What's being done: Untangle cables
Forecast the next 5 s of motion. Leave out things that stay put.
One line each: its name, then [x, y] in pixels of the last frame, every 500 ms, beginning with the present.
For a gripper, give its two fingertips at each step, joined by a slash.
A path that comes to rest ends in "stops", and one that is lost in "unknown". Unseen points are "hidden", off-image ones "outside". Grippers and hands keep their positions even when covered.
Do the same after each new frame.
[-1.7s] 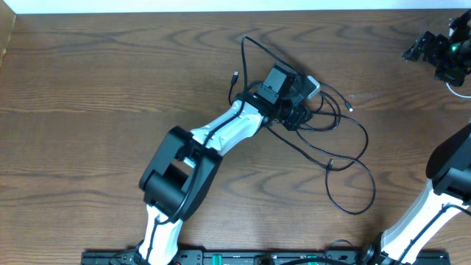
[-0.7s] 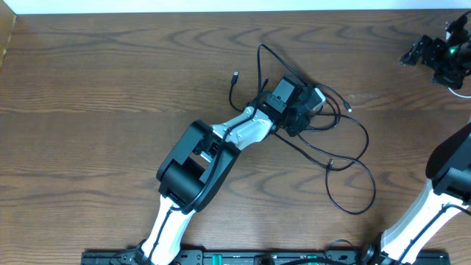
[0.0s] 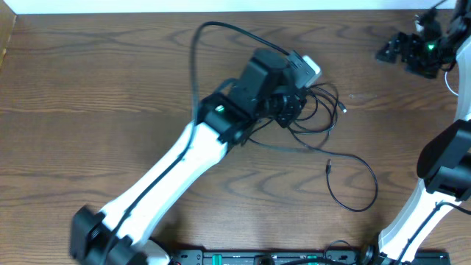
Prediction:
black cable: [291, 118] [274, 86] [257, 54] [248, 48] [245, 49] [249, 50] [249, 55] [316, 43] [445, 66] [433, 60] [425, 57]
long black cable: [322, 138] [309, 128] [296, 118] stops
robot's left gripper: [304, 91]/[305, 92] [251, 27]/[253, 27] [211, 0]/[213, 1] outside outside outside outside [195, 12]/[223, 19] [198, 25]/[229, 27] [198, 28]/[229, 30] [202, 40]/[232, 40]
robot's right gripper: [373, 55]/[400, 66] [336, 52]/[358, 56] [298, 55]/[321, 51] [313, 27]/[332, 19] [305, 27]/[316, 8] [281, 48]/[275, 20] [244, 38]/[244, 38] outside outside outside outside

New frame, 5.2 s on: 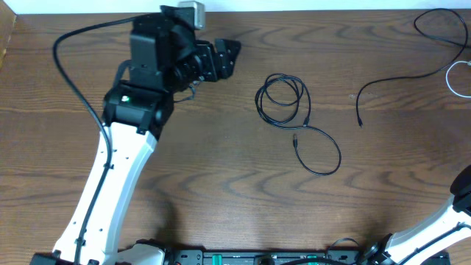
long black cable: [293, 116] [293, 116] [293, 116] [294, 116] [299, 99] [300, 84] [286, 79] [271, 74] [288, 46] [331, 64] [348, 71]
robot's left gripper: [211, 46]/[239, 46] [257, 88]/[279, 92] [287, 106]/[306, 116] [288, 111]/[302, 120] [291, 115]/[292, 115] [280, 52]/[281, 52] [261, 37]/[263, 37] [265, 31]/[266, 31] outside outside [154, 1]/[155, 1]
robot's right gripper: outside [423, 47]/[452, 67] [403, 53]/[436, 69] [402, 55]/[436, 70] [396, 54]/[428, 69] [336, 39]/[359, 43] [300, 37]/[313, 35] [265, 43]/[291, 44] [330, 45]/[366, 54] [362, 53]/[395, 61] [347, 50]/[379, 54]

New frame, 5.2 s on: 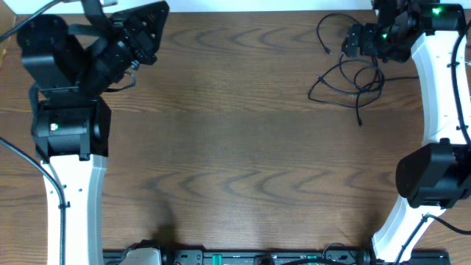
long black cable: [348, 71] [348, 71] [348, 71] [348, 71] [348, 71] [351, 70] [356, 68] [358, 67] [357, 65] [362, 60] [371, 61]
robot's left gripper: [168, 8]/[169, 8] [175, 22]/[176, 21] [184, 25]/[185, 25] [188, 34]/[189, 34] [191, 39]/[192, 39] stops
robot's right gripper: [342, 47]/[377, 49] [338, 54]/[373, 57] [346, 55]/[379, 59] [343, 58]/[375, 63] [341, 61]/[373, 65] [345, 68]/[376, 72] [354, 65]/[385, 70] [354, 68]/[384, 72] [365, 68]/[369, 69] [359, 69]/[359, 69] [398, 30]/[398, 30]

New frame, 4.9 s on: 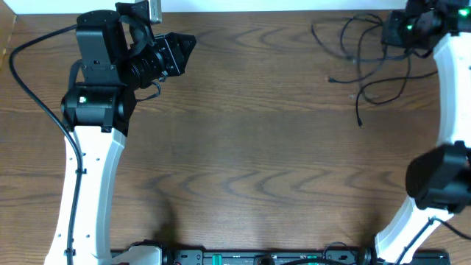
long black cable: [366, 56] [390, 82] [392, 83] [392, 83] [392, 83] [392, 83] [410, 80] [427, 77] [449, 140] stops
robot's left gripper: [193, 41]/[194, 41] [193, 43]/[194, 43] [193, 44]/[194, 44] [193, 44]/[194, 44] [193, 46]/[194, 45] [193, 46]/[194, 46] [194, 47]/[195, 47] [195, 50]/[196, 50] [195, 50]/[196, 50] [190, 52]/[201, 49] [182, 62]/[210, 55]
robot's right gripper: [388, 32]/[388, 32] outside [464, 50]/outside [422, 46]/[442, 61] [402, 57]/[415, 72] [398, 64]/[406, 72] [403, 77]/[403, 77] outside outside outside [387, 40]/[425, 46]

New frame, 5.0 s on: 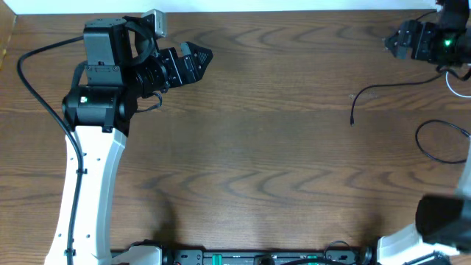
robot's left gripper: [182, 62]/[210, 55] [182, 62]/[210, 55] [182, 62]/[210, 55] [182, 62]/[210, 55] [182, 62]/[211, 55] [182, 62]/[211, 55] [182, 62]/[211, 55] [182, 62]/[211, 55] [171, 72]/[202, 65] [140, 81]/[177, 78] [123, 126]/[163, 125]
robot's right gripper: [387, 40]/[425, 46] [367, 68]/[413, 62] [375, 95]/[423, 92] [373, 78]/[426, 65] [379, 114]/[434, 108] [366, 138]/[413, 135] [351, 148]/[391, 147] stops

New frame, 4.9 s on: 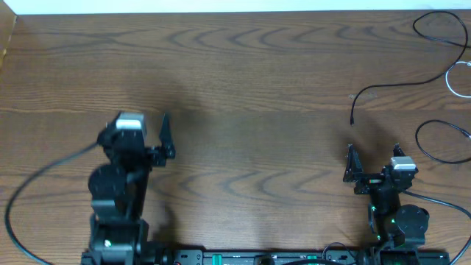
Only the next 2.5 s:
robot's left gripper: [125, 114]/[166, 115] [124, 149]/[161, 145] [126, 153]/[162, 149] stops

